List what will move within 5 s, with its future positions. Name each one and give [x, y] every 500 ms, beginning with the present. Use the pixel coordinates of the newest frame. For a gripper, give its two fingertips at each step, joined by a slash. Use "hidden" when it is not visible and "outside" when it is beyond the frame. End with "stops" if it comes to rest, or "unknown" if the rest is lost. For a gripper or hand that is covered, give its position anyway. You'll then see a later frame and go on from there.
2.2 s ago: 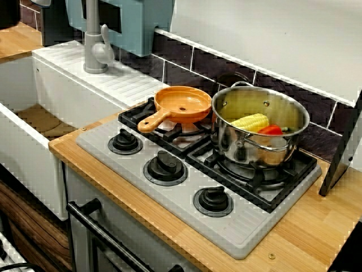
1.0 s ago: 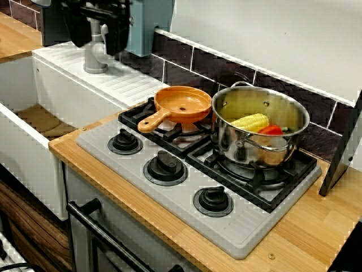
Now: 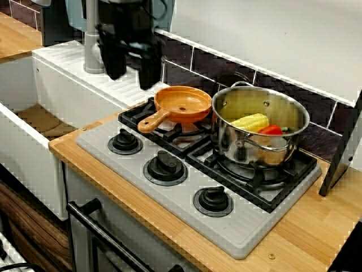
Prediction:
orange frying pan: [178, 107] [178, 107] [178, 107] [178, 107] [178, 107] [178, 107] [178, 107] [165, 97] [154, 80] [147, 56] [150, 45]
black robot gripper: [115, 78]/[146, 89] [128, 91]/[158, 101] [128, 102]/[158, 113] [128, 113]/[158, 125] [128, 119]/[158, 130] [130, 121]/[158, 132] [135, 121]/[158, 131] [128, 111]/[148, 119] [118, 95]/[136, 102] [105, 71]/[124, 78] [105, 59]/[125, 66]

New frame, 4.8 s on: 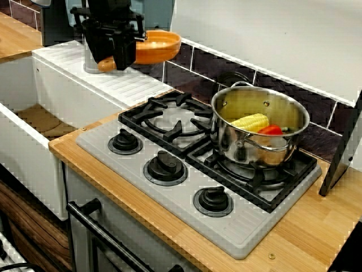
orange frying pan: [146, 49] [157, 38] [161, 21] [172, 10] [184, 11] [193, 13] [197, 13] [205, 18] [208, 22] [206, 23] [203, 24]
black robot gripper: [102, 62]/[122, 70] [109, 53]/[129, 61] [113, 38]/[134, 49] [123, 27]/[144, 40] [135, 29]/[156, 43] [142, 32]/[162, 45] [145, 33]/[165, 49] [152, 41]/[171, 58] [154, 45]/[173, 63] [153, 46]/[171, 65] [151, 46]/[169, 65]

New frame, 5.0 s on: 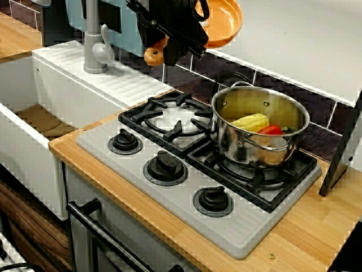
orange frying pan: [203, 24] [199, 22] [196, 13] [193, 4] [189, 12] [184, 24] [180, 39] [175, 57] [170, 74] [166, 90] [170, 97]
black robot gripper: [151, 46]/[169, 65] [148, 43]/[166, 61] [145, 31]/[164, 48] [142, 18]/[163, 34] [140, 27]/[160, 43] [137, 41]/[156, 56] [134, 57]/[153, 71] [131, 74]/[149, 88] [128, 92]/[145, 104] [126, 107]/[142, 119] [130, 113]/[147, 127]

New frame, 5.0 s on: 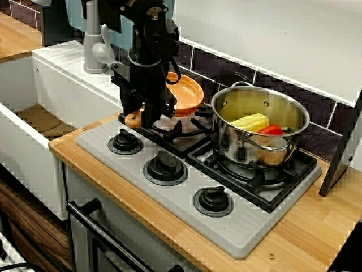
orange frying pan: [170, 97] [166, 104] stops
black robot gripper: [130, 113]/[147, 127] [123, 112]/[149, 128] [118, 94]/[147, 109] [126, 75]/[156, 91] [145, 68]/[177, 83] [179, 77]/[214, 91] [213, 87]/[249, 100] [234, 86]/[268, 98] [237, 92]/[271, 105] [239, 106]/[273, 119] [237, 113]/[272, 127]

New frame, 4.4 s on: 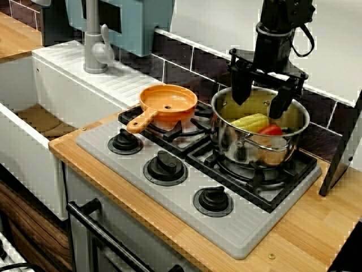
black robot gripper: [239, 104]/[274, 118] [238, 112]/[272, 125] [236, 119]/[271, 132] [234, 125]/[268, 138] [231, 124]/[265, 137] [231, 125]/[264, 138] [227, 125]/[260, 138] [224, 125]/[259, 139] [226, 125]/[255, 137] [231, 125]/[245, 131] [221, 112]/[230, 115]

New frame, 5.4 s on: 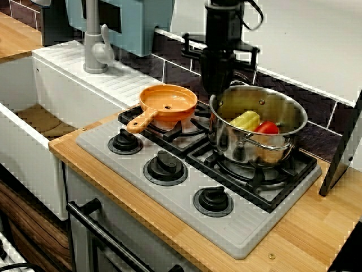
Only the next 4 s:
black robot gripper: [210, 92]/[218, 95] [195, 85]/[212, 89] [176, 74]/[212, 82] [167, 61]/[201, 70] [166, 57]/[200, 67] [192, 72]/[228, 83] [210, 88]/[245, 100] [227, 104]/[262, 117] [238, 114]/[273, 127]

